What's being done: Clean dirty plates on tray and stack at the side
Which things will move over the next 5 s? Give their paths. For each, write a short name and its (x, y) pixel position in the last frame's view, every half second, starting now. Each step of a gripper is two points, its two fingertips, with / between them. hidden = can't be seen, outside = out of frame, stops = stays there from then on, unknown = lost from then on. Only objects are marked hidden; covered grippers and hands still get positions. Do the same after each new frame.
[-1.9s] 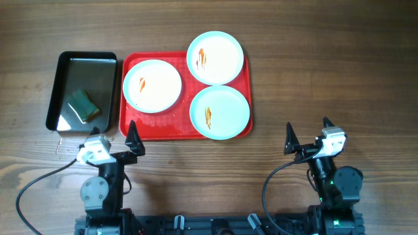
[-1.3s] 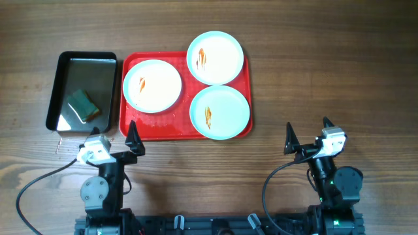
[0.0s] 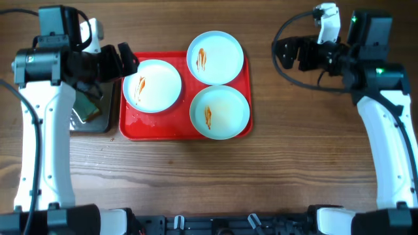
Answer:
light blue plate: (152, 86) (152, 86) (152, 86) (152, 91) (153, 92) (153, 92) (153, 92) (153, 93) (155, 99) (153, 93) (151, 90)
green and yellow sponge: (83, 106) (83, 106) (83, 106) (83, 106) (86, 108) (102, 97) (119, 86) (140, 91) (150, 111) (146, 106) (142, 103)
robot's left gripper: (104, 73)/(136, 61) (75, 80)/(107, 59) (71, 89)/(101, 68) (73, 106)/(98, 84) (68, 112)/(89, 95) (85, 109)/(85, 109) (119, 80)/(119, 80) (139, 86)/(139, 86) (152, 111)/(152, 111) (144, 88)/(144, 88) (139, 98)/(139, 98)
robot's right gripper: (272, 44)/(299, 41) (185, 62)/(207, 62) (173, 81)/(185, 79) (180, 86)/(180, 86) (181, 87)/(181, 87) (181, 87)/(181, 87) (181, 87)/(181, 87) (181, 86)/(181, 86) stops

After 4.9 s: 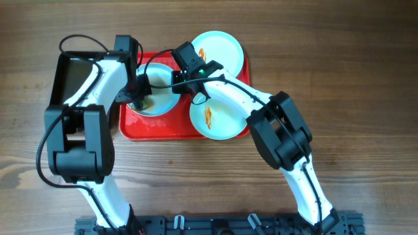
light blue plate: (152, 89) (151, 92) (151, 94) (152, 92) (157, 85) (164, 65) (182, 54) (251, 62) (289, 80) (287, 84) (287, 84)
light blue plate: (219, 112) (219, 112) (219, 112) (219, 112) (219, 112) (219, 112) (219, 112) (219, 112) (219, 112) (219, 112) (211, 111)
green and yellow sponge: (142, 102) (144, 104) (137, 97) (101, 80) (84, 84) (84, 84) (86, 83) (92, 81) (95, 80) stops
robot's left gripper: (139, 99)/(139, 99) (155, 80)/(155, 80) (140, 97)/(140, 97) (83, 80)/(83, 80) (79, 79)/(79, 79) (79, 79)/(79, 79) (79, 79)/(79, 79) (91, 76)/(91, 76) stops
robot's right gripper: (179, 84)/(180, 84) (180, 84)/(180, 84) (178, 86)/(178, 86) (177, 86)/(178, 86) (187, 70)/(188, 70) (180, 54)/(180, 54) (181, 62)/(181, 62) (304, 48)/(304, 48) (307, 95)/(317, 100) (248, 99)/(259, 101) (244, 119)/(244, 119)

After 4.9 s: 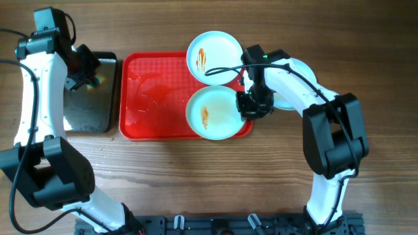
light blue plate: (216, 112) (180, 102) (166, 101) (163, 94) (163, 88) (163, 84) (165, 86) (164, 88) (163, 91) (161, 93) (158, 91)
green and yellow sponge: (95, 80) (106, 81) (130, 85) (148, 92) (158, 96) (159, 94) (163, 93) (165, 88) (164, 93) (159, 99) (152, 100)
robot's left gripper: (91, 76)/(91, 76) (94, 78)/(94, 78) (128, 75)/(128, 75) (149, 90)/(149, 89) (155, 91)/(155, 91) (156, 92)/(156, 92) (154, 90)/(154, 90) (163, 83)/(163, 83) (159, 101)/(159, 101) (160, 85)/(160, 85) (151, 96)/(151, 96)
robot's right gripper: (243, 119)/(247, 120) (210, 97)/(210, 97) (187, 88)/(195, 89) (190, 88)/(191, 88) (191, 89)/(192, 89) (192, 89)/(192, 90) (193, 89)/(193, 89) (194, 89)/(194, 89) (189, 92)/(191, 92) (188, 91)/(189, 91) (186, 93)/(187, 93)

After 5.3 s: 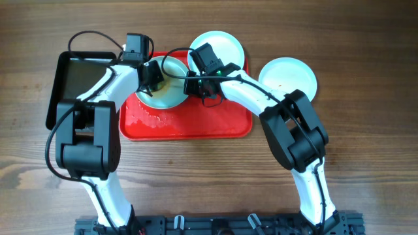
light blue plate: (161, 82) (161, 88) (157, 90) (157, 92) (159, 93) (161, 94) (175, 86) (190, 77) (218, 69) (247, 61) (273, 56)
green and yellow sponge: (157, 84) (171, 90) (149, 94) (132, 91) (120, 87) (109, 83) stops
robot's left gripper: (150, 79)/(151, 79) (169, 82)/(169, 82) (143, 97)/(143, 97) (159, 75)/(159, 75) (114, 61)/(114, 61) (101, 76)/(101, 76) (102, 78)/(102, 78) stops
robot's right gripper: (189, 90)/(189, 91) (189, 90)/(189, 90) (184, 94)/(185, 94) (188, 91)/(188, 91) (181, 89)/(188, 90) (189, 93)/(189, 93) (211, 61)/(212, 61) (219, 65)/(219, 65) (201, 54)/(201, 54) (208, 68)/(208, 68) (314, 60)/(315, 60)

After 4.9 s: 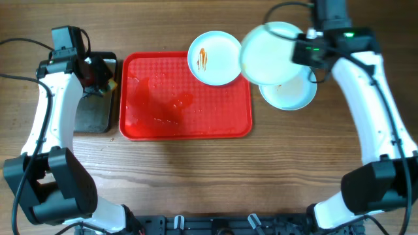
light blue plate: (272, 54) (281, 72) (286, 83) stops
light blue plate: (216, 58) (216, 58) (216, 58) (212, 64) (193, 85) (186, 90) (176, 89) (174, 89) (172, 89) (171, 93) (170, 101)
green and yellow sponge: (108, 86) (108, 86) (108, 86) (108, 86) (108, 86) (109, 86) (110, 87) (126, 84) (163, 80) (162, 90) (166, 110)
robot's left gripper: (102, 80)/(102, 80) (102, 80)/(102, 80) (102, 80)/(102, 80) (102, 80)/(102, 80) (102, 80)/(102, 80) (103, 81)/(103, 81) (103, 82)/(103, 82) (110, 79)/(110, 79) (158, 73)/(158, 73) (159, 84)/(160, 84) (168, 107)/(168, 107)
robot's right gripper: (302, 54)/(302, 54) (314, 88)/(315, 88) (252, 46)/(266, 51) (239, 72)/(240, 73) (212, 97)/(222, 99) (208, 79)/(221, 76) (203, 89)/(204, 89) (201, 90)/(203, 90) (200, 90)/(200, 90) (198, 90)/(199, 90) (196, 92)/(196, 92)

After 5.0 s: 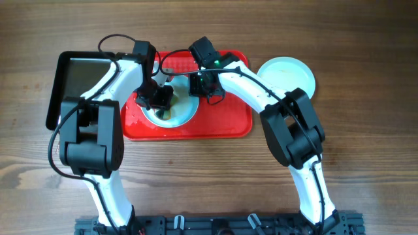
light blue plate: (170, 101) (167, 85) (171, 85) (168, 89) (172, 85) (171, 83) (169, 89) (167, 97) (172, 94) (165, 95) (168, 92)
green and yellow sponge: (166, 110) (157, 85) (168, 87) (162, 92) (181, 88) (171, 82) (166, 87) (164, 100) (171, 100) (151, 101) (146, 82)
robot's left gripper: (168, 107)/(168, 107) (147, 79)/(147, 79) (183, 87)/(183, 87) (144, 83)/(144, 83) (187, 92)/(187, 92) (146, 81)/(146, 81) (180, 83)/(180, 83) (147, 86)/(147, 86) (172, 95)/(172, 95) (145, 95)/(145, 95) (140, 77)/(144, 75)

